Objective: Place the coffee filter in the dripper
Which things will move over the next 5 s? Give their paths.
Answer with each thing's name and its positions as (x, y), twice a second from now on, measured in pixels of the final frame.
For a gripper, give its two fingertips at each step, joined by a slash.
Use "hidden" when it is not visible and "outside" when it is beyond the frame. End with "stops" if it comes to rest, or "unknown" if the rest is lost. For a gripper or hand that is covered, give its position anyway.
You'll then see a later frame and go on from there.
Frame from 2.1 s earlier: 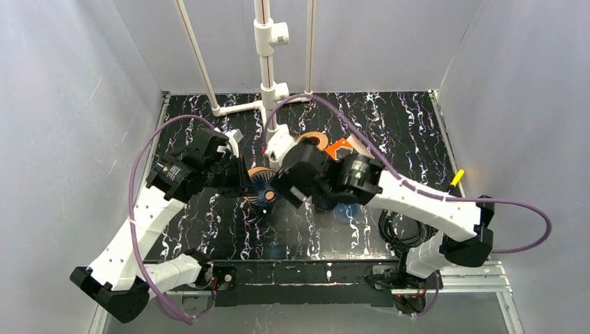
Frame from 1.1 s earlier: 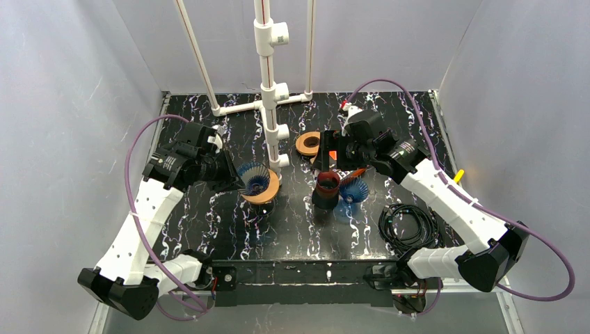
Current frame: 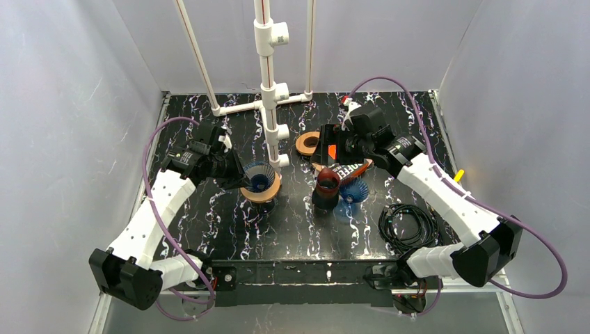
dark red carafe: (326, 188) (326, 188) (326, 188) (326, 188) (326, 188) (326, 188) (326, 188) (326, 188) (332, 189) (340, 191) (352, 197)
bright blue ribbed dripper: (353, 191) (353, 191) (353, 191) (353, 191) (353, 191) (353, 191) (353, 191) (353, 191) (359, 191) (367, 192) (379, 193)
robot's left gripper: (249, 184)/(250, 183) (246, 177)/(247, 176) (246, 177)/(247, 176) (249, 184)/(251, 183) (250, 184)/(252, 183) (245, 182)/(255, 177) (231, 183)/(252, 175) (225, 186)/(249, 178) (224, 177)/(248, 169) (228, 170)/(254, 162) (226, 169)/(252, 162)
robot's right gripper: (312, 158)/(335, 158) (312, 157)/(335, 157) (312, 157)/(334, 157) (313, 156)/(335, 157) (313, 156)/(336, 156) (316, 157)/(339, 157) (327, 172)/(350, 170) (333, 180)/(345, 178) (342, 183)/(346, 182) (352, 183)/(356, 182) (365, 188)/(367, 187)

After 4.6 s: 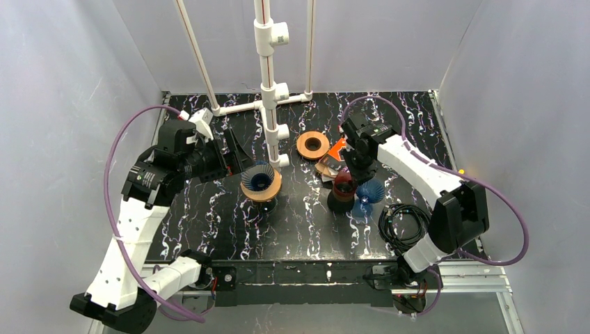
dark red carafe: (342, 192) (356, 198) (371, 195) (373, 195) stops
bright blue ribbed dripper: (370, 192) (382, 193) (395, 188) stops
orange and black coffee filter pack: (345, 161) (346, 161) (346, 161) (346, 161) (346, 161) (346, 161) (344, 168) (341, 176) (338, 188) (330, 198) (319, 207)
robot's left gripper: (229, 170)/(255, 162) (225, 166)/(251, 159) (218, 160)/(245, 155) (216, 161)/(243, 156) (217, 164)/(244, 158) (222, 173)/(247, 164) (223, 175)/(248, 165) (224, 179)/(249, 168) (227, 186)/(250, 173) (228, 190)/(249, 176) (229, 194)/(249, 177)
robot's right gripper: (355, 185)/(358, 184) (372, 189)/(374, 189) (388, 187)/(395, 187) (375, 179)/(399, 178) (362, 154)/(388, 153) (341, 146)/(364, 146) (343, 142)/(363, 144) (336, 155)/(350, 158) (335, 173)/(347, 177) (328, 178)/(341, 186) (316, 185)/(330, 195)

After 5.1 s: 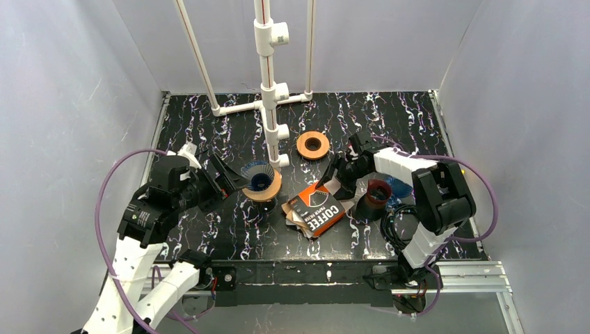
robot's left gripper: (230, 198)/(250, 181) (238, 215)/(255, 201) (260, 202)/(275, 195) (274, 202)/(290, 202) (273, 203)/(290, 204) (273, 208)/(289, 209) (273, 208)/(289, 209) (274, 208)/(289, 210) (282, 214)/(295, 223) (298, 216)/(309, 233) (299, 214)/(313, 231)
robot's right gripper: (316, 187)/(330, 199) (314, 183)/(331, 195) (314, 180)/(332, 191) (318, 185)/(335, 191) (321, 191)/(327, 192) (321, 190)/(333, 189) (323, 194)/(327, 194) (328, 190)/(328, 190) (327, 183)/(339, 180) (323, 179)/(339, 177) (334, 169)/(350, 172)

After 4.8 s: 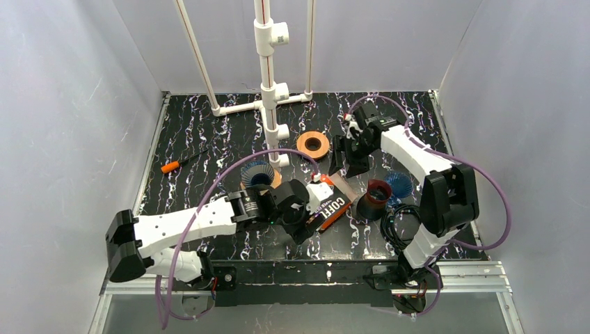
orange and black coffee filter pack: (324, 201) (324, 201) (324, 201) (324, 201) (324, 201) (326, 203) (335, 219) (338, 227) stops
robot's left gripper: (300, 216)/(312, 234) (298, 213)/(317, 227) (287, 221)/(307, 227) (284, 225)/(303, 229) (287, 219)/(306, 226) (289, 221)/(307, 229) (290, 223)/(309, 230) (294, 235)/(311, 236) (299, 243)/(313, 242) (303, 235)/(313, 232) (308, 233)/(314, 231)
robot's right gripper: (330, 174)/(346, 176) (334, 172)/(349, 176) (332, 173)/(348, 178) (332, 177)/(348, 181) (312, 169)/(327, 168) (306, 185)/(316, 184) (313, 200)/(322, 198) (314, 208)/(323, 207) stops

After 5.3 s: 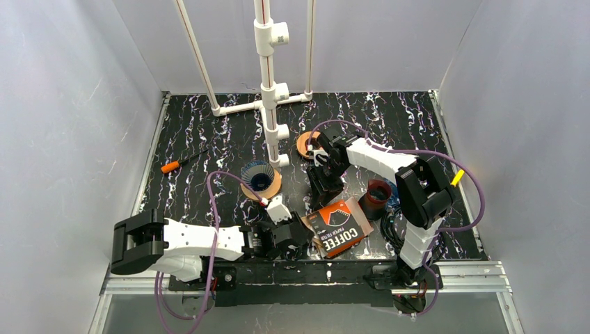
robot's left gripper: (306, 234)/(312, 232) (307, 234)/(314, 232) (308, 234)/(311, 233) (304, 235)/(305, 235) (305, 232)/(310, 231) (304, 231)/(312, 229) (305, 230)/(313, 227) (307, 231)/(310, 229) (309, 227)/(310, 227) (302, 226)/(303, 226) (295, 222)/(296, 222)
robot's right gripper: (314, 205)/(323, 203) (315, 208)/(325, 206) (316, 208)/(325, 206) (316, 208)/(325, 206) (316, 208)/(325, 206) (316, 208)/(325, 206) (316, 208)/(325, 206) (316, 208)/(325, 206) (314, 208)/(326, 205) (306, 184)/(326, 179) (320, 146)/(345, 140)

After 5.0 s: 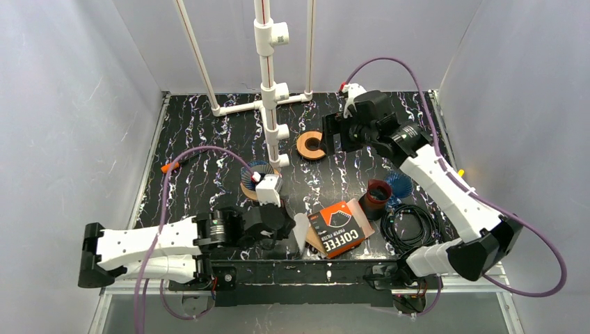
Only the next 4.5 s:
white paper coffee filter: (300, 232) (278, 204) (291, 185) (290, 172) (290, 174) (289, 177) (290, 178) (290, 179) (288, 178) (285, 175)
robot's left gripper: (293, 221)/(295, 221) (271, 201)/(272, 202) (283, 177)/(284, 178) (279, 163)/(279, 164) (274, 166)/(274, 168) (275, 166)/(275, 168) (276, 167)/(276, 168) (277, 167)/(278, 168) (278, 157)/(279, 158) (276, 150)/(277, 151)
robot's right gripper: (320, 145)/(345, 139) (322, 141)/(347, 134) (323, 144)/(347, 137) (313, 150)/(333, 143) (305, 152)/(319, 143) (303, 164)/(312, 156) (301, 171)/(310, 162) (299, 168)/(308, 161) stops

